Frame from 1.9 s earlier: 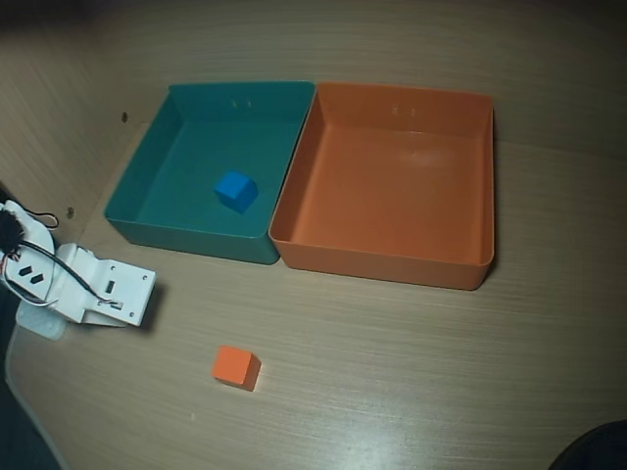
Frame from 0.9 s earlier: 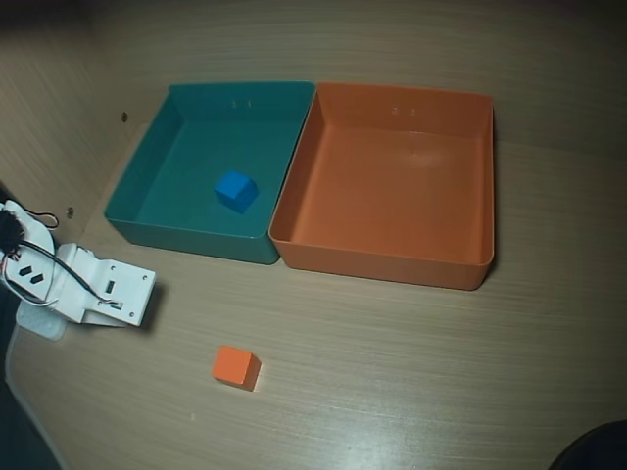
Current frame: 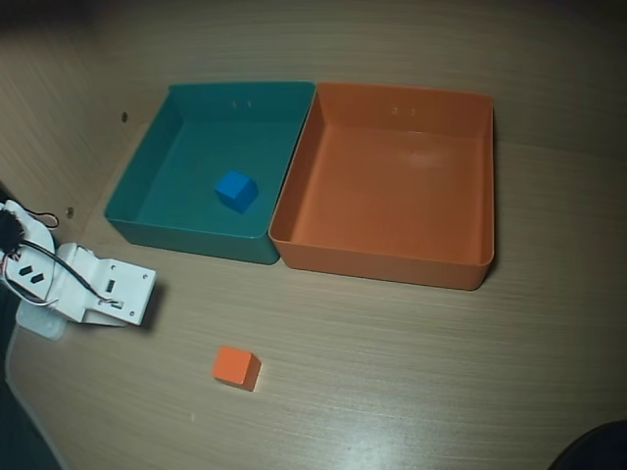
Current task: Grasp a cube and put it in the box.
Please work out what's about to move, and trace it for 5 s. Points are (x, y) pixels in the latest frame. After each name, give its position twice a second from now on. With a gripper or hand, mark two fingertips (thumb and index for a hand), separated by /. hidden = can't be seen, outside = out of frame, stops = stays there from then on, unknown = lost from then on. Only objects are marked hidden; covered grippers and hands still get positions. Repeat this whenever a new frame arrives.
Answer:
gripper: (129, 328)/(129, 328) (129, 328)/(129, 328) (129, 328)/(129, 328) (122, 320)/(122, 320) (117, 304)/(118, 304) (183, 314)/(213, 250) (231, 374)/(272, 297) (237, 390)/(272, 319) (233, 403)/(262, 337) (236, 404)/(250, 372) (238, 405)/(252, 375)

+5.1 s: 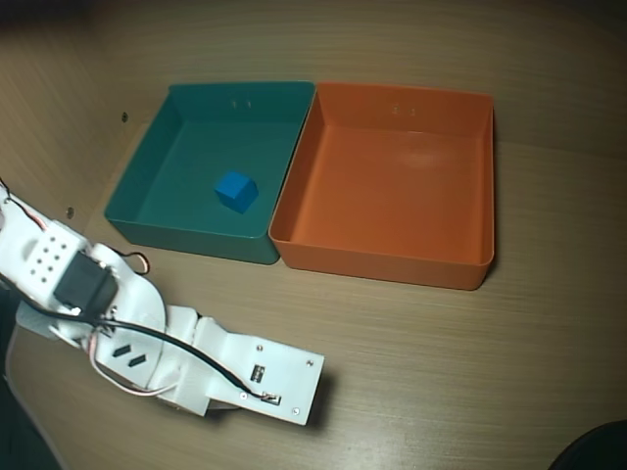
orange cube: hidden (265, 273) (294, 194) (330, 188) (347, 174) (354, 180) (360, 186) (365, 191) (365, 191) (364, 190) (362, 187)
gripper: (244, 406)/(258, 375) (277, 302)/(285, 266) (317, 222)/(317, 190) (344, 210)/(337, 183) (360, 191)/(354, 166) (368, 189)/(362, 164) (362, 189)/(347, 124) (369, 193)/(364, 172) (369, 174)/(369, 174) (374, 150)/(374, 150) (374, 149)/(374, 149)

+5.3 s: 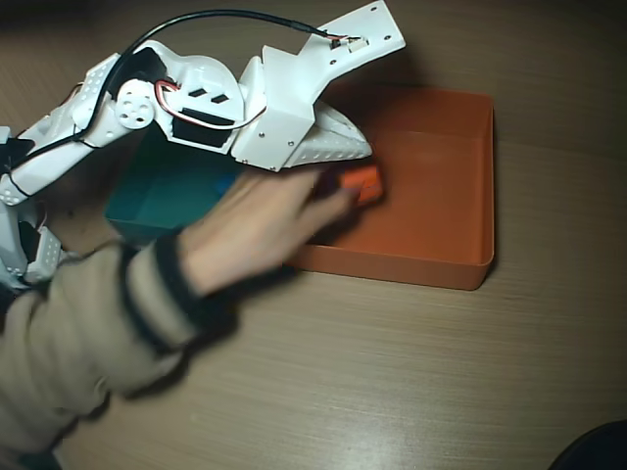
orange cube: (361, 186) (310, 339) (300, 370) (300, 370) (300, 370) (300, 370) (300, 370) (300, 370) (300, 370) hidden hidden
human hand: (354, 195)/(351, 164) (301, 356)/(323, 317) outside outside outside outside outside outside outside outside outside
gripper: (374, 149)/(374, 149) (373, 144)/(373, 144) (373, 144)/(373, 144) (377, 162)/(377, 162) (368, 216)/(368, 216) (326, 311)/(326, 311) (294, 361)/(294, 361) (297, 364)/(306, 317) (302, 399)/(321, 323) (294, 414)/(314, 344) (301, 403)/(314, 350)

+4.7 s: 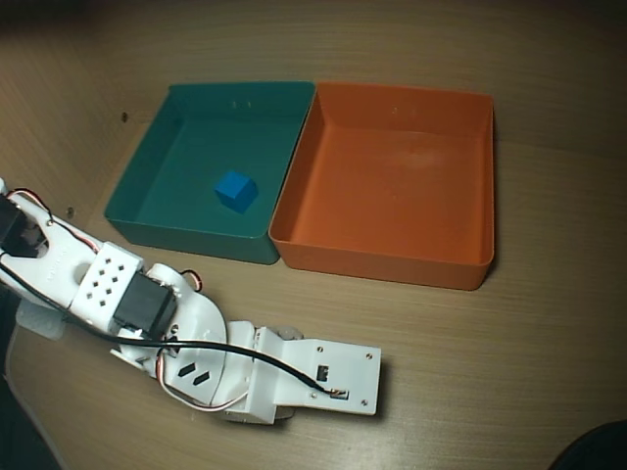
orange cube: hidden (301, 377) (307, 366) (321, 268) (339, 180) (356, 186) (373, 193) stops
gripper: (293, 415)/(312, 346) (303, 405)/(311, 372) (304, 404)/(312, 372) (326, 298)/(329, 262) (378, 188)/(370, 161) (384, 184)/(372, 164) (382, 191)/(362, 158) (381, 190)/(355, 146) (386, 179)/(377, 158) (384, 176)/(384, 176) (315, 184)/(315, 184)

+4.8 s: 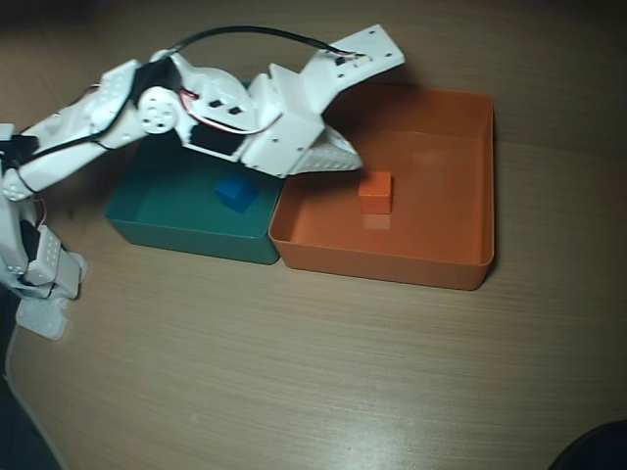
gripper: (362, 161)/(362, 161) (208, 280)/(208, 280) (150, 331)/(150, 331) (152, 327)/(152, 327) (129, 327)/(129, 327) stops

